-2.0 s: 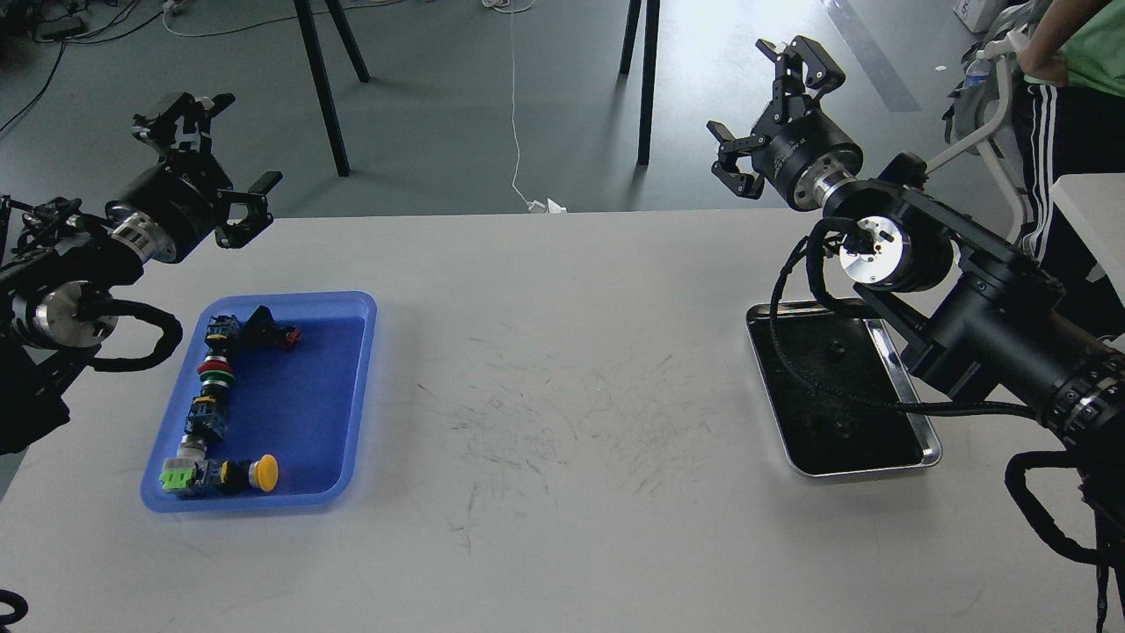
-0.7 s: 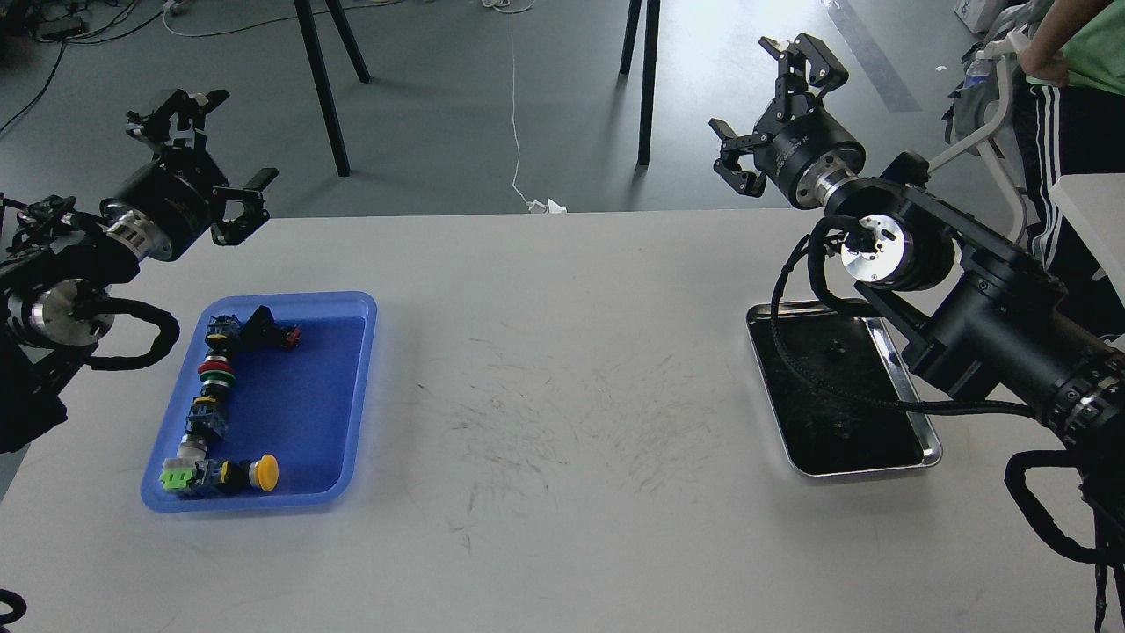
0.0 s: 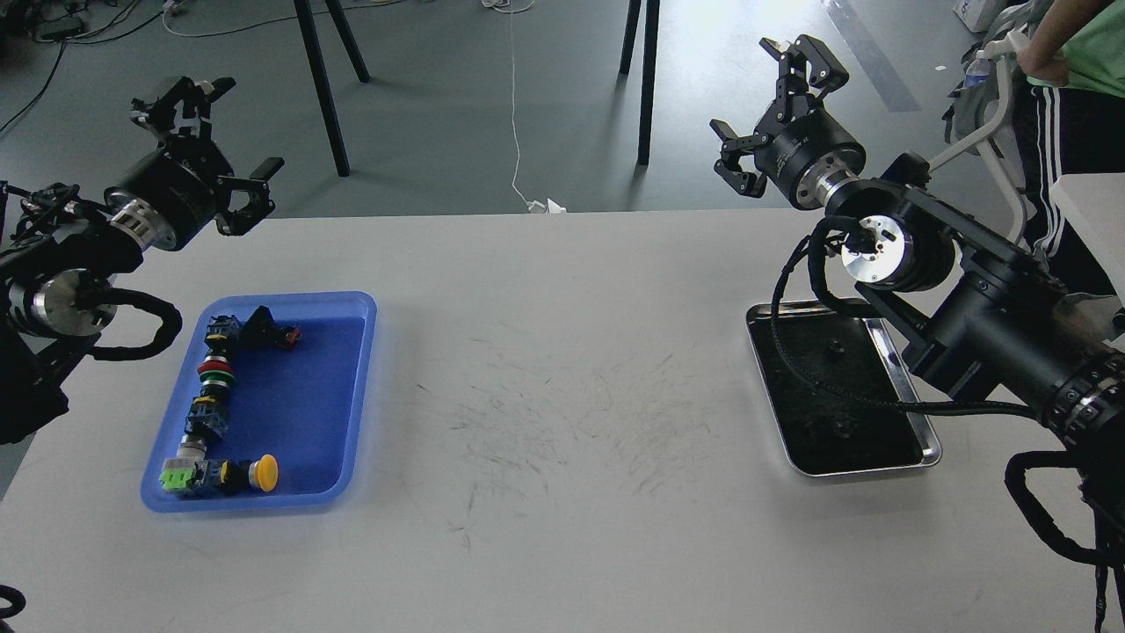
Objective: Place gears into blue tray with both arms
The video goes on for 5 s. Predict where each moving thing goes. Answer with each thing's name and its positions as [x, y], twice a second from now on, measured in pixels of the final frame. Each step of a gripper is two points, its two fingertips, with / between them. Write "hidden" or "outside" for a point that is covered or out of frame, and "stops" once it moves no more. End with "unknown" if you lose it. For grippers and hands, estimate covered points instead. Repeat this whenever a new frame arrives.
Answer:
robot's left gripper: [228, 87]/[276, 158] [232, 93]/[279, 164] [232, 95]/[279, 165] [231, 95]/[278, 166] [221, 88]/[270, 159] [206, 73]/[259, 145] [145, 48]/[225, 112] [190, 116]/[247, 179] [93, 111]/[156, 171] [188, 119]/[234, 182] [221, 106]/[257, 173]
robot's right gripper: [767, 45]/[719, 118] [772, 43]/[724, 116] [777, 40]/[727, 113] [776, 40]/[725, 112] [776, 39]/[726, 112] [778, 46]/[727, 117] [774, 53]/[725, 124] [775, 61]/[726, 131] [775, 63]/[726, 133] [745, 114]/[717, 186] [734, 134]/[738, 206]

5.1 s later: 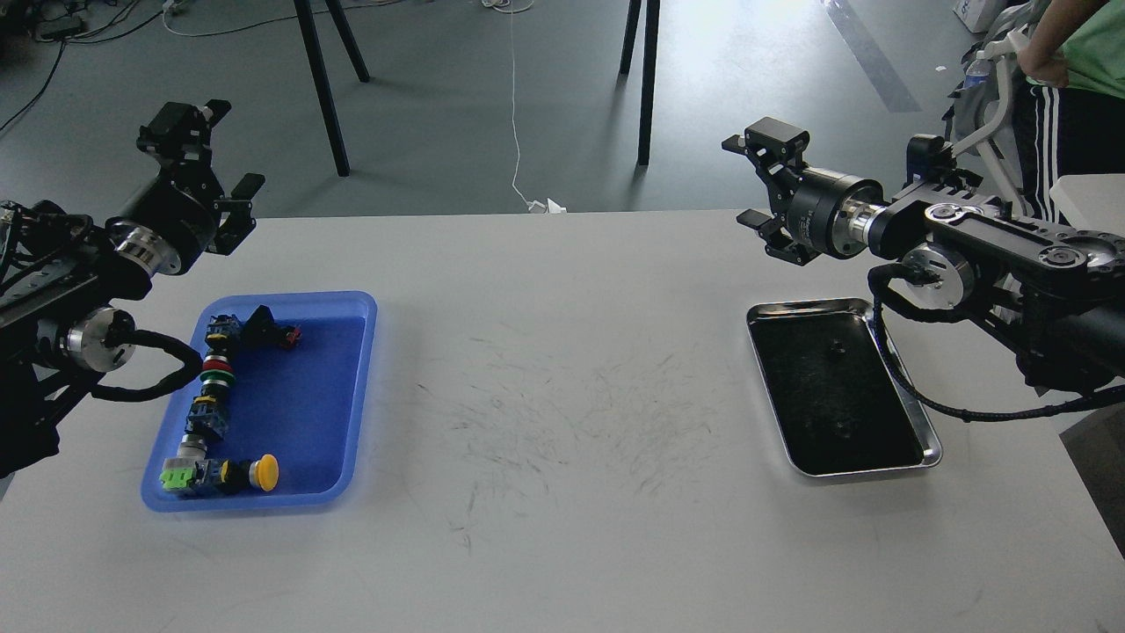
robot's left gripper: [218, 107]/[253, 174] [218, 110]/[247, 179] [220, 112]/[247, 180] [225, 105]/[253, 174] [215, 102]/[244, 171] [211, 96]/[241, 165] [186, 84]/[220, 154] [184, 84]/[217, 154] [176, 82]/[211, 152] stops
robot's right gripper: [730, 146]/[746, 212] [744, 213]/[797, 238] [837, 325]/[893, 299] [894, 359]/[953, 333] [839, 321]/[895, 291] [857, 337]/[912, 305] [825, 352]/[877, 319] [825, 356]/[868, 327] [823, 362]/[860, 338] [825, 357]/[850, 340] [826, 353]/[837, 345]

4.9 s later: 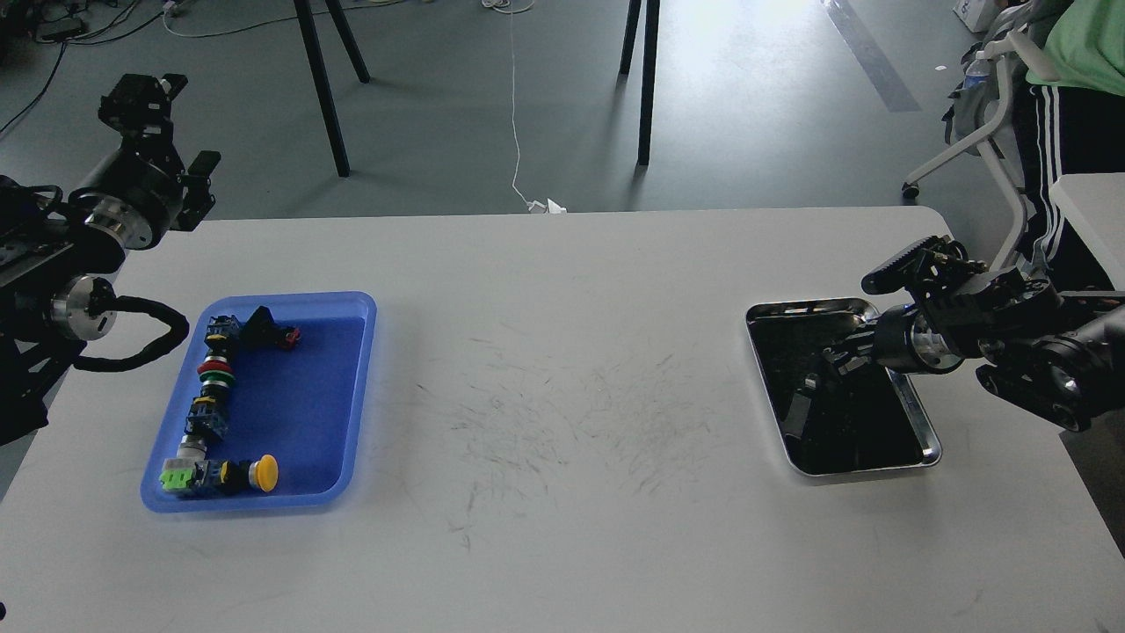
small black gear: [830, 348] [816, 328] [707, 259] [567, 240] [479, 310] [486, 376] [485, 409] [484, 425] stops
robot's left gripper: [173, 81]/[208, 151] [173, 84]/[208, 154] [138, 77]/[175, 148] [118, 73]/[157, 145] [111, 68]/[152, 140] [82, 56]/[126, 129] [53, 43]/[102, 119] [44, 41]/[93, 117] [40, 43]/[88, 118] outside/[37, 116] [37, 85]/[94, 153]
robot's right gripper: [827, 354]/[839, 345] [826, 342]/[831, 338] [714, 265]/[720, 262] [549, 243]/[554, 240] [482, 320]/[487, 316] [489, 373]/[493, 368] [484, 418]/[487, 412] [480, 437]/[495, 410] [479, 443]/[503, 399] [443, 255]/[487, 236] [502, 63]/[548, 91]

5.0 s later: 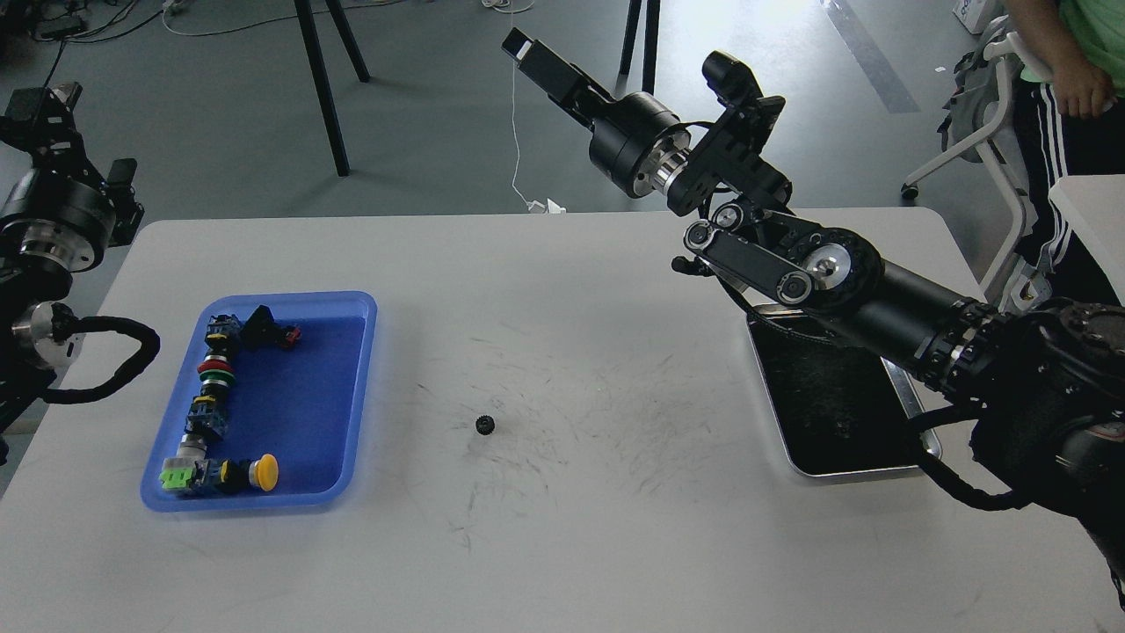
robot's left gripper: [59, 89]/[114, 157] [179, 131]/[199, 198] [246, 191]/[226, 240] [318, 218]/[278, 243] [409, 310]/[361, 287] [464, 404]/[434, 359] [469, 431]/[444, 387] [471, 434]/[454, 403] [478, 442]/[456, 402] [491, 452]/[470, 412] [495, 446]/[477, 413]
robot's right gripper: [508, 49]/[552, 82] outside/[648, 40] outside/[678, 44] outside/[693, 42] outside/[729, 47] outside/[768, 54] outside/[780, 54] outside/[795, 66] stops

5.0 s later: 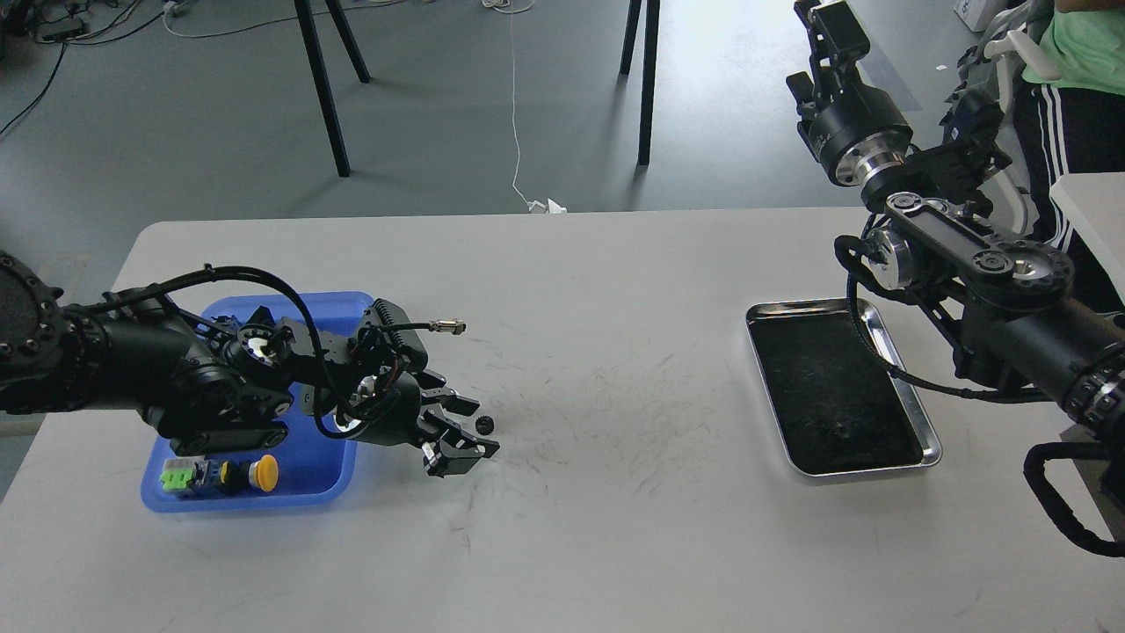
small black gear: [485, 426] [485, 426] [485, 426] [485, 426] [484, 429] [483, 429] [483, 429] [483, 431] [475, 410] [464, 381] [441, 348]
robot's left gripper: [495, 446]/[477, 413] [493, 429]/[482, 407] [509, 418]/[498, 401] [504, 429]/[493, 411] [496, 437]/[484, 417] [508, 426]/[500, 414] [502, 429]/[491, 410] [495, 434]/[483, 416] [487, 440]/[477, 424] [486, 429]/[481, 421] [449, 348]/[443, 340]

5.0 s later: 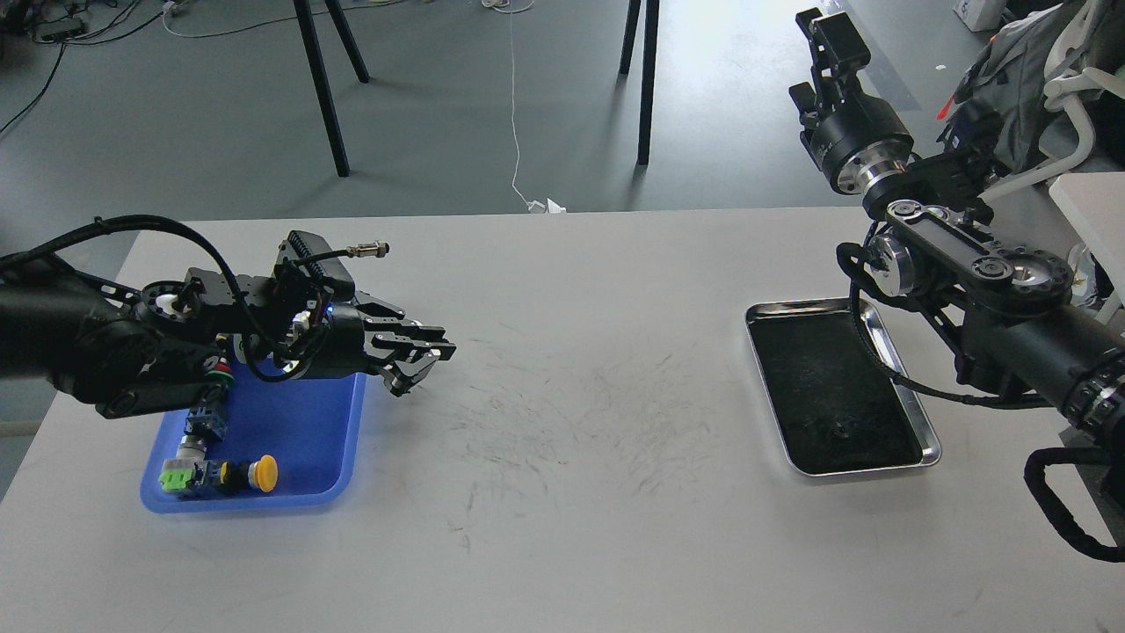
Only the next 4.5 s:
small black gear: [439, 346] [329, 340] [292, 368] [291, 373] [301, 397] stops
robot's left gripper: [446, 346]/[440, 338] [330, 340]/[323, 332] [299, 367]/[290, 359] [296, 369]/[282, 356] [295, 344]/[273, 328] [270, 180]/[227, 203] [274, 129]/[246, 169] [243, 72]/[241, 134] [233, 14]/[256, 90] [255, 38]/[278, 109]
robot's right gripper: [806, 17]/[798, 84] [838, 55]/[817, 122] [836, 74]/[814, 139] [833, 74]/[811, 139] [831, 72]/[809, 137] [830, 67]/[808, 132] [829, 62]/[807, 128] [829, 49]/[808, 117] [808, 39]/[792, 107] [740, 34]/[753, 97]

